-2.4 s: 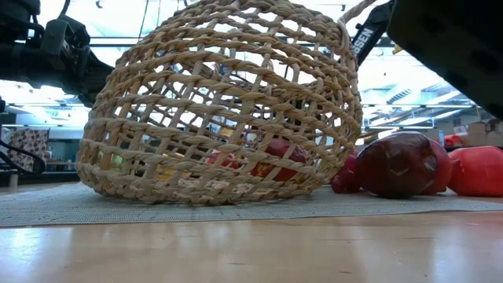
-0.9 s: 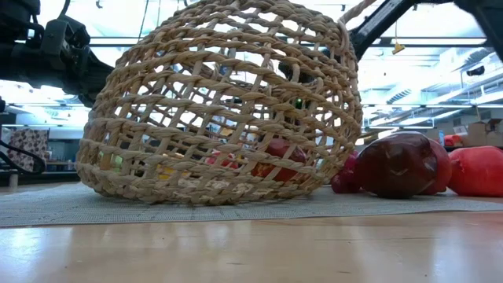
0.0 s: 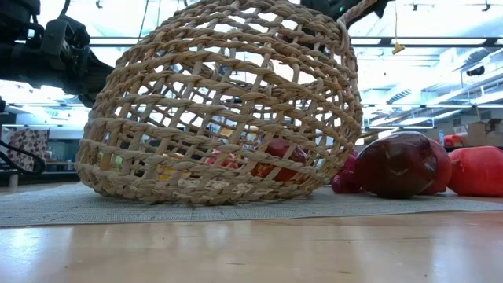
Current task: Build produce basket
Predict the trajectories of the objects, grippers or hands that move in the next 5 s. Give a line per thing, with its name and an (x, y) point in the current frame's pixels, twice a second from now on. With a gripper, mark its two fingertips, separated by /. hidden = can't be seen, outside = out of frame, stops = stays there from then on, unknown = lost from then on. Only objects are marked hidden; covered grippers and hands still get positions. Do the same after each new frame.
red apple: hidden (310, 2) (318, 2) (331, 2) (334, 1) (342, 2) (348, 8) (343, 16) (341, 16) (342, 12) (342, 9)
robot's right gripper: (282, 41)/(283, 52) (298, 15)/(295, 30) outside/(308, 5) outside/(320, 1) outside/(320, 0) outside/(324, 6) outside/(334, 15) (338, 13)/(325, 35) (338, 1)/(323, 27) outside/(324, 26) outside/(329, 10)

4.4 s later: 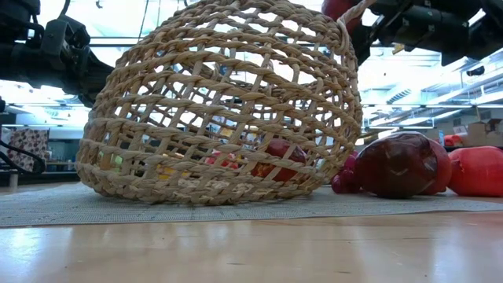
red apple: (342, 13) (342, 9) (343, 6) (319, 12) (316, 9) (319, 2) (314, 3) hidden hidden hidden (263, 53)
robot's right gripper: outside/(325, 23) outside/(329, 13) outside/(327, 16) outside/(305, 27) (300, 0)/(292, 30) outside/(302, 6) outside/(298, 18) outside (287, 13)/(282, 12) (272, 14)/(268, 27) (263, 36)/(258, 48)

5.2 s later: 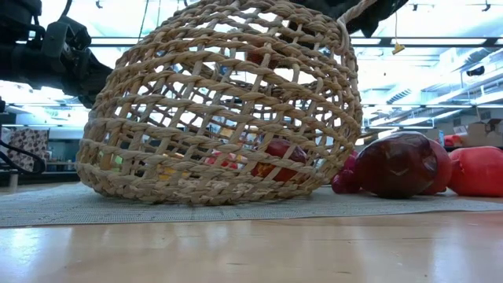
red apple: (263, 53) (250, 77) (247, 78) (240, 124) (234, 160) stops
robot's right gripper: (260, 55)/(255, 65) (248, 77)/(243, 88) (244, 73)/(240, 87) (265, 88)/(257, 101) (269, 50)/(260, 69) (303, 42)/(297, 58) (318, 98)/(321, 108) (319, 122)/(330, 132) (323, 130)/(334, 138) (317, 148)/(330, 155) (319, 147)/(329, 153)

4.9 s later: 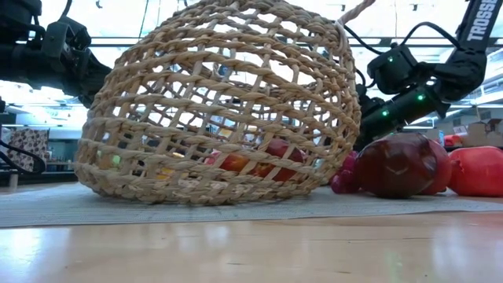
green fruit: hidden hidden hidden hidden hidden hidden hidden hidden hidden (332, 25) (301, 24)
robot's right gripper: (318, 149)/(330, 155) (320, 146)/(326, 151) (318, 127)/(322, 132) (320, 123)/(323, 133) (323, 129)/(326, 139) (319, 156)/(325, 162) (318, 165)/(327, 169) (315, 145)/(325, 151) (317, 88)/(325, 101) (330, 14)/(324, 39) outside/(292, 17)

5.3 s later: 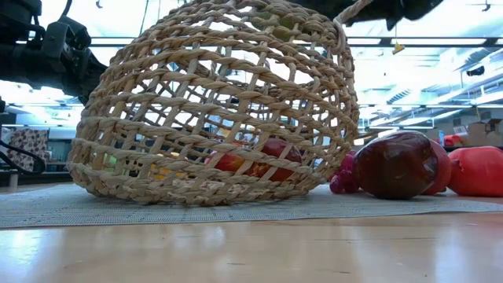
green fruit: (277, 23) (283, 21) (290, 20) (295, 20) (288, 25) (271, 22) (267, 21) (258, 15) (257, 10) (261, 11) (267, 17)
robot's right gripper: (271, 7)/(272, 24) outside/(271, 11) outside/(277, 14) (285, 2)/(282, 24) (270, 12)/(266, 34) (258, 6)/(254, 28) (253, 3)/(258, 34) (244, 1)/(257, 39) outside/(266, 33) (268, 3)/(271, 40) (272, 5)/(266, 35)

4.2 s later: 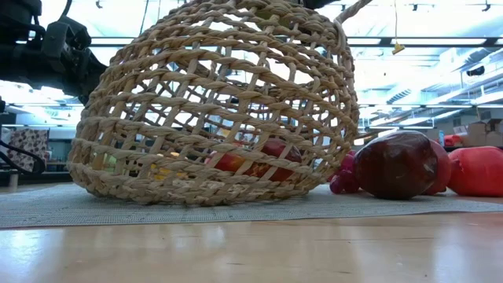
green fruit: (258, 8) (264, 14) (269, 19) (262, 42) (237, 90) (226, 138) (229, 139) stops
robot's right gripper: outside/(269, 31) (270, 5)/(269, 38) (275, 12)/(266, 36) (248, 39)/(239, 53) (229, 80)/(222, 87) (233, 87)/(225, 97) (247, 29)/(244, 43) (285, 27)/(286, 41) (317, 94)/(324, 104) (362, 128)/(376, 137) (376, 155)/(388, 159)

